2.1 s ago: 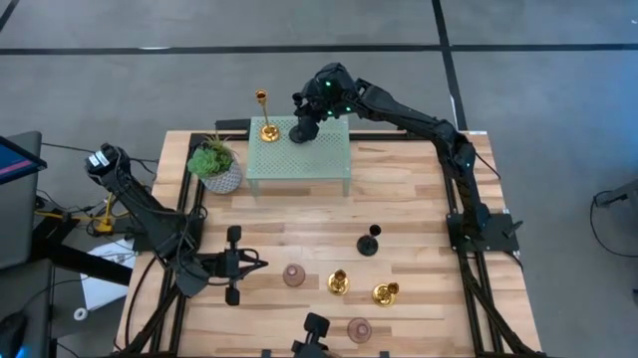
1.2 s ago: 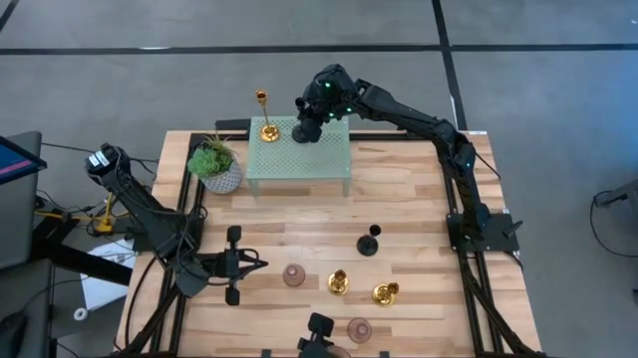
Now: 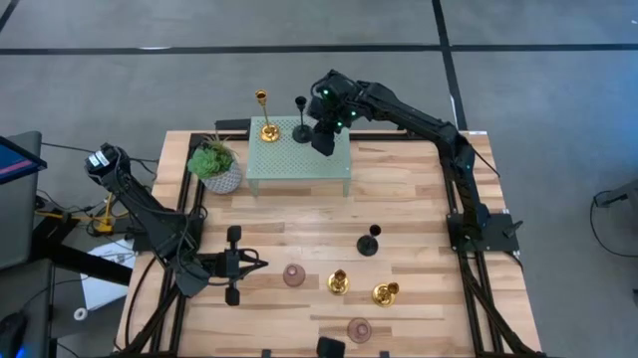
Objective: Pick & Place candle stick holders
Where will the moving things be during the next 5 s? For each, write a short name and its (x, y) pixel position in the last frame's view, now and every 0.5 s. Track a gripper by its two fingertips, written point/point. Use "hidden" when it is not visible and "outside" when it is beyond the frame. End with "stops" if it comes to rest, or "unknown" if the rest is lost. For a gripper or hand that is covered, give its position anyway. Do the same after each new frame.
robot's right gripper: (312, 140)/(314, 133) (319, 157)/(320, 152) (335, 176)/(335, 171) (354, 193)/(354, 188) (360, 207)/(360, 201) stops

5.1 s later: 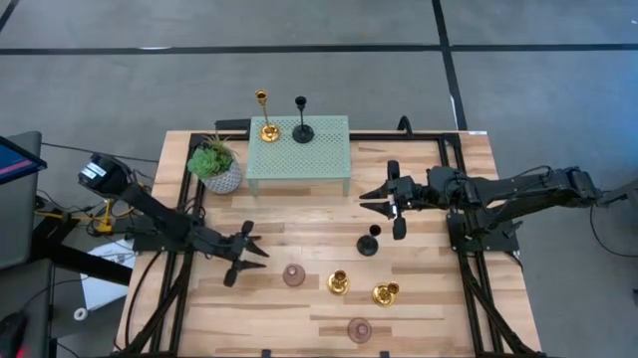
pink glass candle holder: (293, 274) (293, 274) (293, 274) (293, 274) (293, 274) (293, 274) (293, 275) (293, 275) (295, 271) (297, 268) (299, 262)
robot's left gripper: (269, 257)/(266, 266) (274, 257)/(270, 272) (290, 265)/(285, 284) (296, 260)/(291, 281) (300, 264)/(295, 285) (300, 264)/(295, 285) (299, 267)/(295, 282) (299, 268)/(296, 281) (299, 267)/(296, 279) (300, 261)/(299, 272) (303, 256)/(302, 268)

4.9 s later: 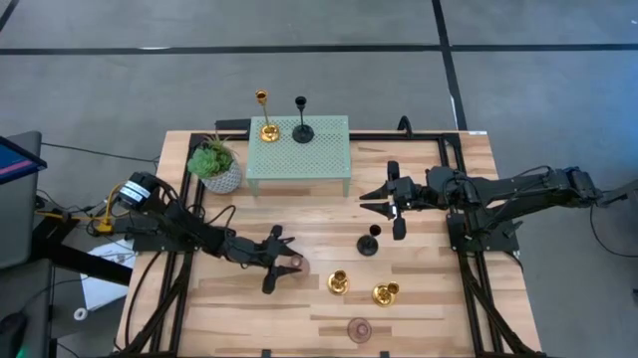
pink glass candle holder: (298, 266) (301, 243) (308, 206) (318, 168) (327, 148) (330, 144) (331, 145) (332, 147) (333, 149) stops
robot's left gripper: (303, 258)/(301, 270) (304, 233)/(304, 245) (312, 196)/(314, 208) (322, 150)/(327, 161) (333, 136)/(339, 145) (330, 130)/(338, 138) (331, 131)/(339, 139) (333, 134)/(341, 142) (332, 134)/(343, 146) (324, 133)/(333, 145) (309, 169)/(313, 181)
robot's right gripper: (360, 205)/(360, 199) (360, 206)/(360, 200) (361, 207)/(360, 202) (361, 209)/(361, 203) (362, 210)/(361, 204) (362, 210)/(361, 205) (362, 210)/(361, 205) (362, 211)/(362, 205) (362, 211)/(362, 206) (362, 209)/(362, 204) (345, 205)/(345, 202)

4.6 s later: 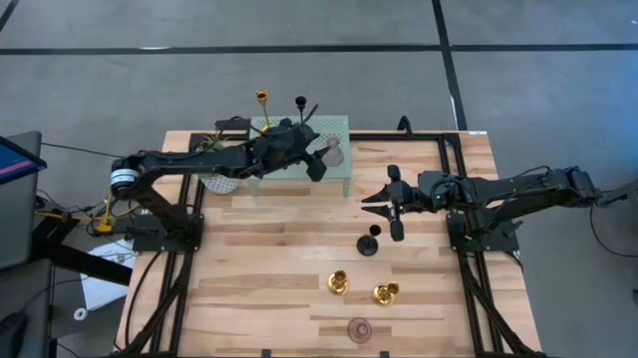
pink glass candle holder: (333, 152) (333, 152) (333, 152) (333, 152) (333, 151) (333, 148) (332, 145) (331, 141) (330, 137) (329, 132) (330, 129)
robot's left gripper: (320, 136)/(329, 149) (302, 177)/(305, 187) (279, 205)/(279, 206) (276, 218)/(276, 218) stops
robot's right gripper: (361, 208)/(361, 202) (341, 202)/(341, 202) (326, 184)/(326, 184) (329, 168)/(329, 168) (332, 157)/(332, 157) (333, 147)/(333, 147) (332, 147)/(332, 147) (318, 155)/(318, 155) (317, 147)/(317, 147) (320, 141)/(320, 141) (321, 141)/(321, 141)

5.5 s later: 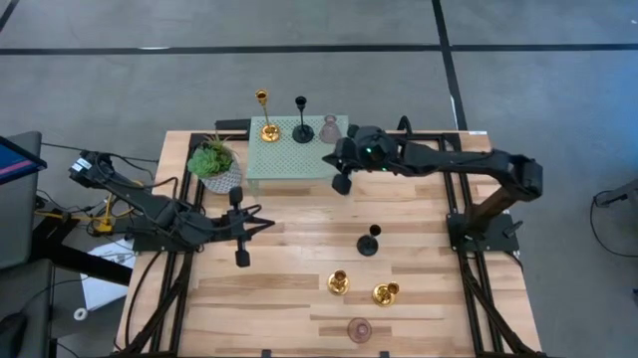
robot's left gripper: (275, 222)/(275, 222) (274, 226)/(274, 227) (273, 235)/(273, 235) stops
robot's right gripper: (323, 160)/(323, 160) (330, 183)/(330, 183) (331, 201)/(331, 201) (343, 211)/(343, 211) (359, 231)/(359, 231) (370, 247)/(370, 247) (381, 244)/(381, 244) (389, 248)/(389, 248) (384, 241)/(385, 240) (382, 246)/(384, 237) (370, 248)/(372, 239)

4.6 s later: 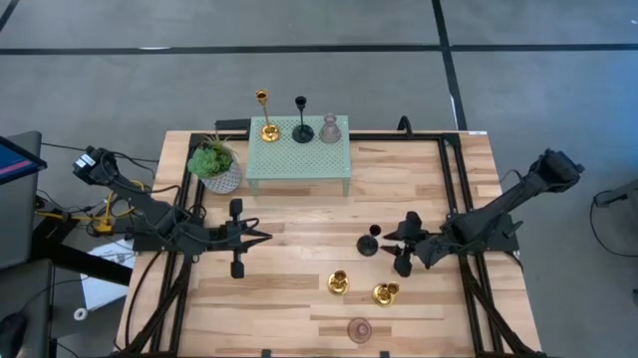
black metal candlestick holder: (369, 241) (368, 238) (368, 235) (365, 228) (348, 205) (314, 177) (301, 153) (301, 144) stops
robot's right gripper: (380, 247)/(382, 238) (367, 247)/(370, 239) (365, 243)/(365, 241) (362, 232)/(362, 232) (343, 207)/(343, 207) (308, 176)/(308, 176) (297, 160)/(297, 160) (300, 147)/(300, 147) stops

